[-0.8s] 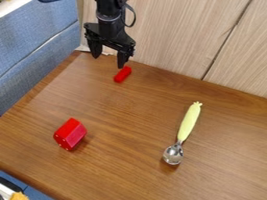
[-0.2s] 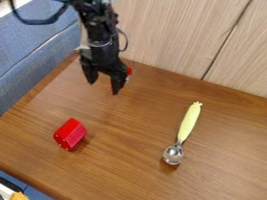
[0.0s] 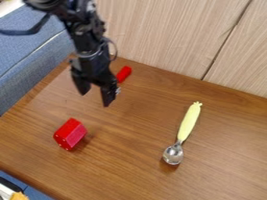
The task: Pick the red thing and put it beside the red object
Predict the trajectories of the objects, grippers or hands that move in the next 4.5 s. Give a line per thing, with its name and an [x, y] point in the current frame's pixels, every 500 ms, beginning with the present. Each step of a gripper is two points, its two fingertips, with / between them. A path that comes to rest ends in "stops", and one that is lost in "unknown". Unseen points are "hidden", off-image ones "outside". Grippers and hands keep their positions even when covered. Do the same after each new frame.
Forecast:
red hexagonal block: [70, 134] [70, 134] [70, 133] [71, 131] [72, 128] [109, 99] [156, 84] [169, 85] [172, 85] [172, 85]
black robot gripper: [83, 94]/[106, 106] [62, 113]/[83, 130] [51, 125]/[71, 145] [56, 127]/[75, 144] [61, 129]/[79, 144] [98, 102]/[117, 114] [145, 88]/[164, 99] [157, 87]/[175, 98] [157, 87]/[177, 100] [151, 71]/[175, 82]

